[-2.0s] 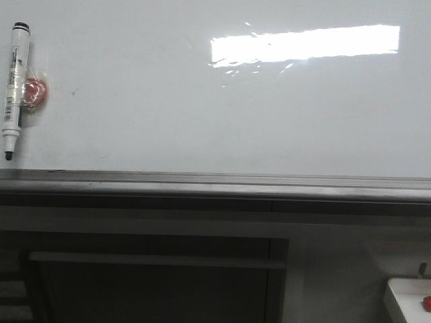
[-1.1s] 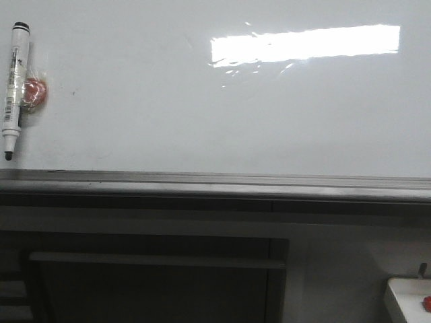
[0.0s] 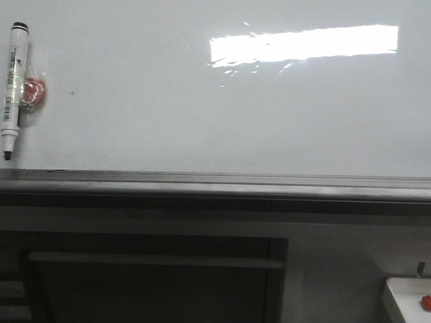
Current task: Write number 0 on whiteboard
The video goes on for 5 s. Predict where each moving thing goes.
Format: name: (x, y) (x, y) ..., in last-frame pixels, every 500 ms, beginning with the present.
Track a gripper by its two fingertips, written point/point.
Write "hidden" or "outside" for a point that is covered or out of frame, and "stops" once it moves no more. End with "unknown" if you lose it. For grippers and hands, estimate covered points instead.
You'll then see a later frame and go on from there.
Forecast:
white marker with red magnet: (18, 91) (18, 91) (18, 91) (18, 91) (26, 91) (51, 29) (58, 9) (71, 42) (85, 72) (82, 68) (77, 54)
left gripper: outside outside outside (44, 106)/(0, 104) (49, 117)/(8, 116) (68, 65)/(25, 58) (67, 60)/(23, 42) (67, 126)/(26, 95) (69, 159)/(32, 125) (69, 161)/(32, 128) outside
right gripper: outside outside outside outside outside outside outside outside outside (93, 31)/(131, 21) (88, 10)/(130, 3)

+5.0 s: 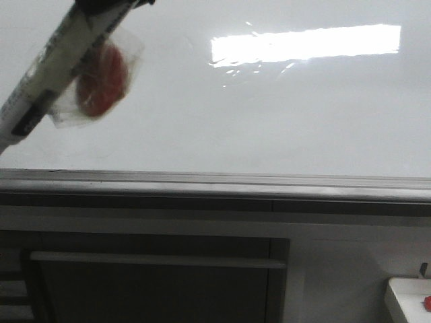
white marker with red magnet: (75, 55) (115, 36) (117, 28) (139, 29) (130, 34) (135, 39) (128, 34) (139, 3) (168, 25) (145, 37) (141, 38)
right gripper: (86, 11)/(128, 3) (126, 6)/(158, 4) (127, 1)/(157, 0) (150, 1)/(178, 1) (137, 10)/(162, 8) (140, 17)/(162, 15) (129, 22)/(149, 20) outside (176, 3)/(195, 1) (151, 17)/(171, 14) (149, 15)/(169, 12)

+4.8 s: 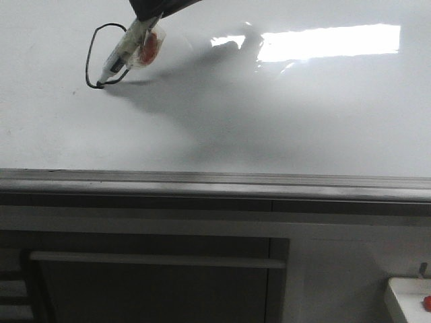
white marker with red magnet: (135, 38) (154, 37) (137, 39) (116, 42) (112, 44) (94, 50) (47, 65) (31, 71) stops
left gripper: outside outside (86, 83)/(77, 59) (92, 102)/(74, 77) (96, 118)/(72, 92) (85, 118)/(61, 88) (59, 112)/(32, 68) (51, 109)/(22, 61) (49, 91)/(18, 75) outside outside
right gripper: (141, 18)/(161, 15) (165, 8)/(185, 4) (150, 4)/(171, 0) (127, 5)/(149, 0) (121, 4)/(145, 0) (119, 3)/(144, 0) outside outside outside outside outside

